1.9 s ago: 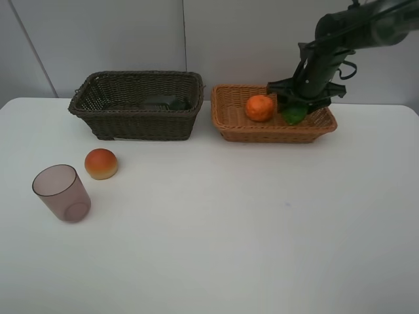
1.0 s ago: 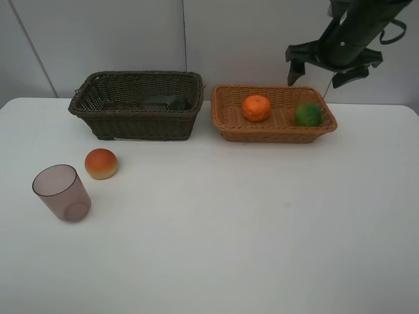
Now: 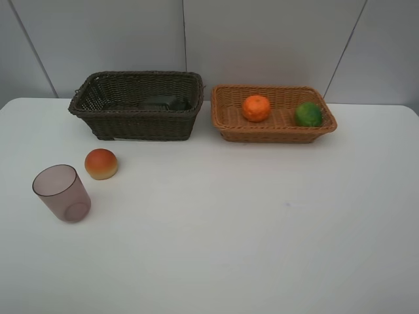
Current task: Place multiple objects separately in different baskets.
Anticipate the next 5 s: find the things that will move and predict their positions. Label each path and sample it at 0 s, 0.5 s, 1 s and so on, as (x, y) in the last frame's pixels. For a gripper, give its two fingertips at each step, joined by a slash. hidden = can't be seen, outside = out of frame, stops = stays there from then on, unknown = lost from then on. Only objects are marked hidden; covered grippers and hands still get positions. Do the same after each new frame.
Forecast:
left gripper: outside outside outside outside outside outside outside outside outside (34, 156)/(12, 149) (75, 183)/(51, 173)

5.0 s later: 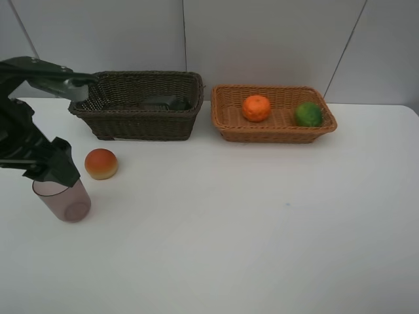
translucent pink cup: (62, 193) (62, 193) (62, 193) (62, 193) hidden (60, 195) (59, 196) (59, 196) (59, 190) (63, 160) (84, 123)
left gripper: (75, 183)/(51, 173) (89, 201)/(65, 186) (98, 206)/(69, 189) (93, 212)/(65, 194) (95, 225)/(63, 201) (98, 226)/(68, 203) (98, 225)/(76, 203) (98, 225)/(76, 203) (101, 214)/(78, 198) (111, 169)/(86, 172) (120, 130)/(97, 130)

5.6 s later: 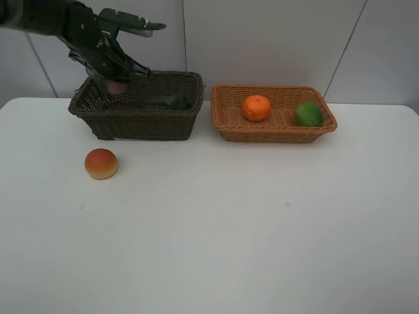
translucent pink cup: (111, 77) (112, 95) (112, 97) stops
left gripper: (131, 81)/(111, 77) (133, 96)/(111, 93) (137, 93)/(100, 89) (137, 86)/(95, 82) (122, 115)/(78, 111) (111, 146)/(66, 141) (111, 157)/(69, 151) (115, 160)/(76, 154) (118, 166)/(80, 160) (120, 170)/(82, 163) (120, 172)/(84, 165)

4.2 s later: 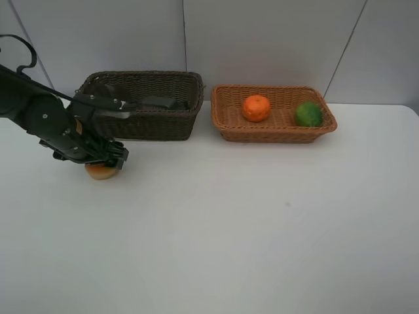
red-yellow peach: (101, 164) (101, 164) (102, 164) (103, 165) (103, 165) (103, 159) (101, 142) (147, 115) (221, 84) (241, 91) hidden
left gripper: (119, 169)/(81, 162) (120, 171)/(83, 164) (120, 173)/(85, 166) (119, 174)/(88, 167) (118, 174)/(89, 167) (119, 168)/(88, 161) (119, 152)/(84, 143) (166, 125)/(130, 114) (239, 94)/(205, 83) (257, 98)/(227, 89) (254, 112)/(228, 102)

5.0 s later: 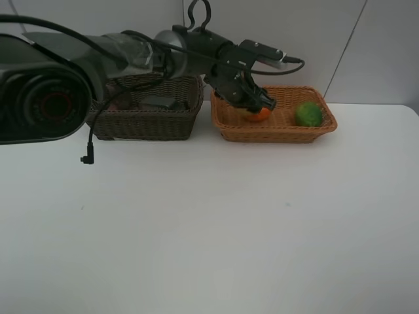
left gripper: (254, 113)/(228, 103) (254, 115)/(225, 104) (246, 106)/(207, 94) (195, 81)/(155, 75) (92, 85)/(53, 76) outside outside outside outside outside outside

